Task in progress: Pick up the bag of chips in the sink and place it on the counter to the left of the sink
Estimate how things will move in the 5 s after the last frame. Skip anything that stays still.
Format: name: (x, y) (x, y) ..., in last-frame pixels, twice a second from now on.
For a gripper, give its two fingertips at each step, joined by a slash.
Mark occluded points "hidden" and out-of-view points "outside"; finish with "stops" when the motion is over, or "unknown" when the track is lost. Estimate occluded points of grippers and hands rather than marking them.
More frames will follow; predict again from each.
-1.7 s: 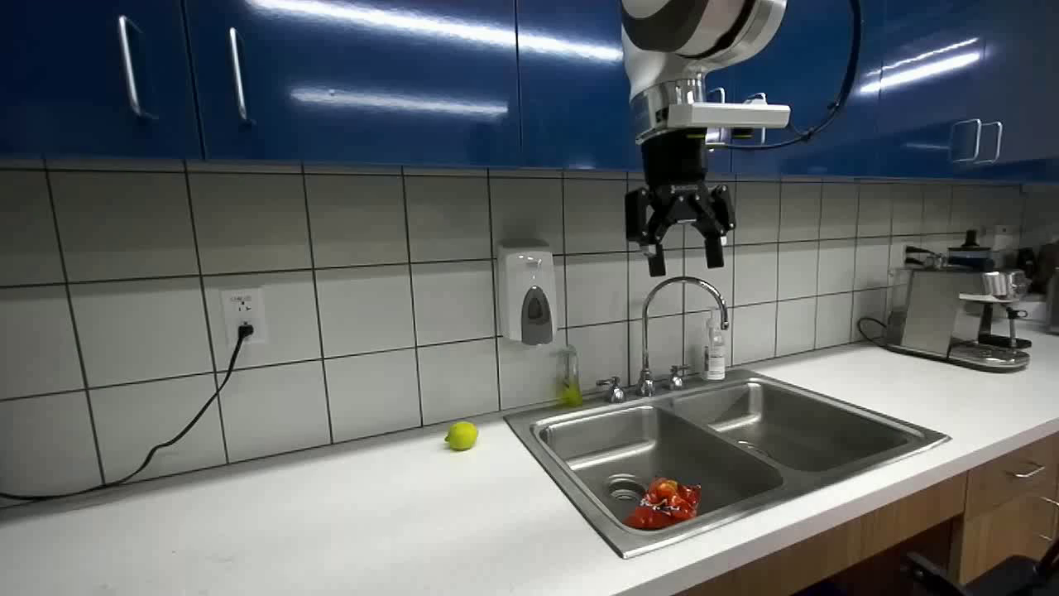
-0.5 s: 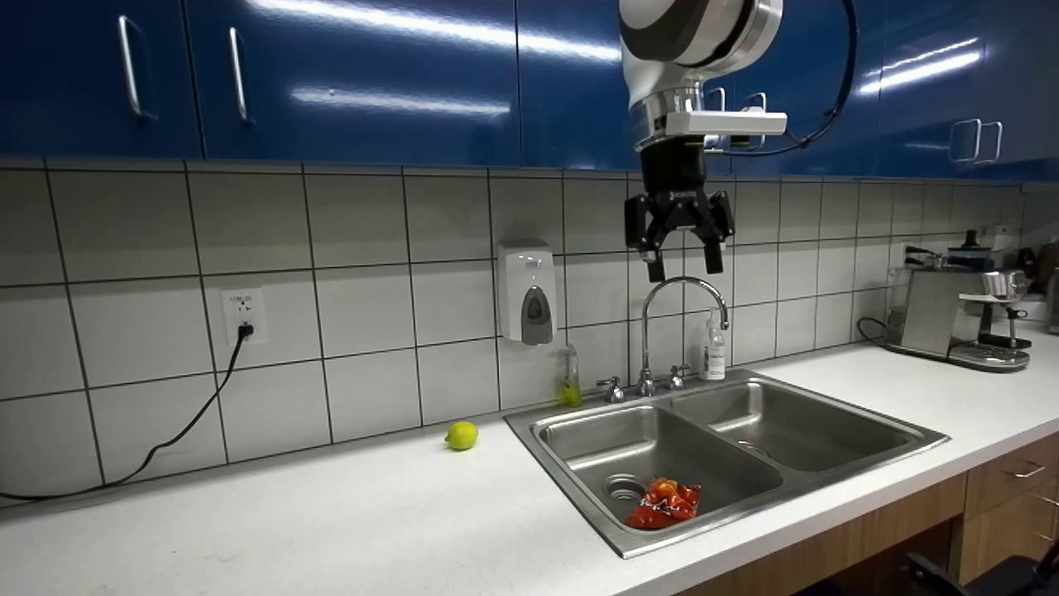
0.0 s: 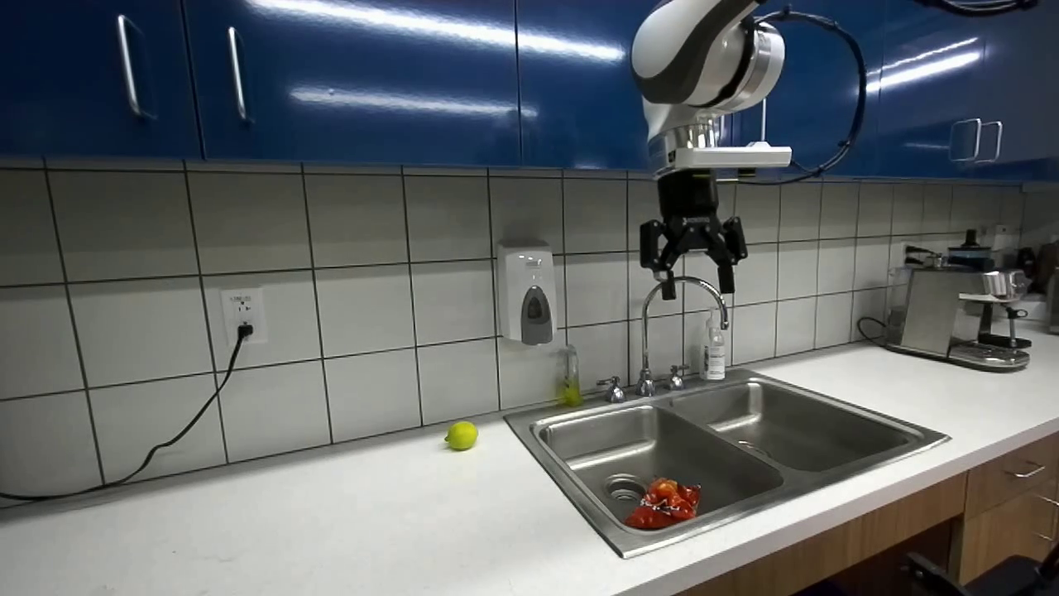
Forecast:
gripper: (724, 294)/(673, 300) (732, 299)/(681, 303) (730, 333)/(680, 338) (735, 371)/(686, 377) (733, 404)/(683, 411) (718, 428)/(669, 434) (687, 436)/(640, 442) (683, 440)/(640, 445) (698, 448)/(656, 455) (697, 468)/(654, 476) (697, 478)/(654, 486)

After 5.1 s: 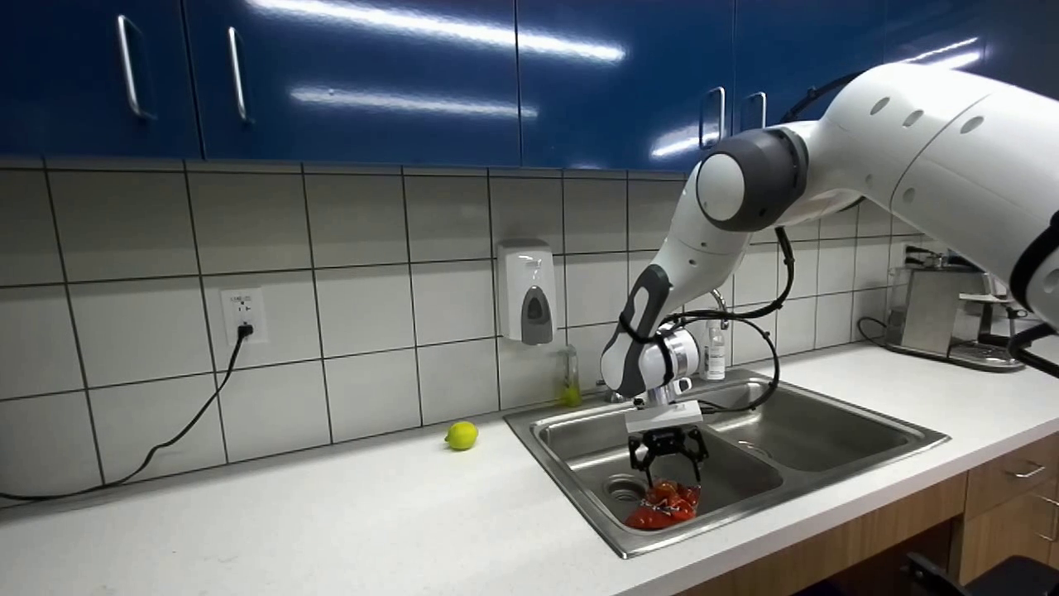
red bag of chips: (664, 505) (664, 505) (664, 505) (662, 505) (659, 504) (654, 492) (649, 474) (656, 446) (669, 435) (669, 440) (640, 458)
gripper: (697, 479)/(655, 487) (693, 486)/(651, 493) (688, 490)/(648, 496) (673, 496)/(655, 499) (657, 495)/(656, 495) (654, 493)/(653, 493) (646, 466)/(646, 466) (652, 440)/(652, 440) (665, 423)/(665, 423) (659, 430)/(659, 430) (631, 445)/(631, 445)

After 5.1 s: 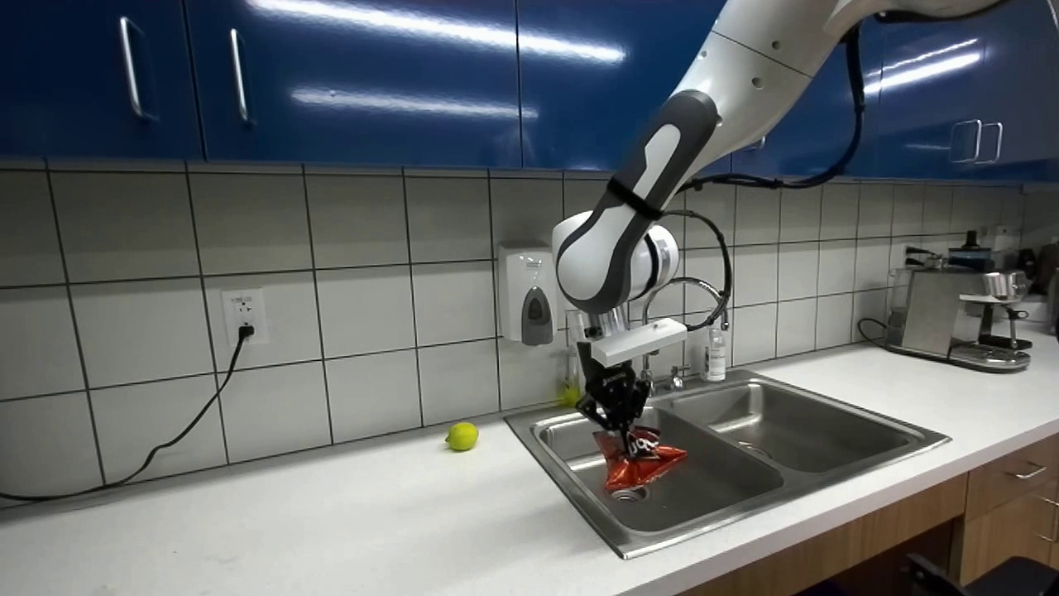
red bag of chips: (635, 460) (608, 484) (581, 506) (561, 514) (541, 523) (526, 530) stops
gripper: (625, 447)/(625, 447) (587, 469)/(586, 469) (571, 497)/(571, 497) (543, 515)/(543, 516) (523, 516)/(522, 517) (518, 515)/(515, 517) (529, 502)/(496, 520) (531, 473)/(480, 497) (543, 445)/(492, 465) (587, 430)/(538, 447) (624, 419)/(577, 434)

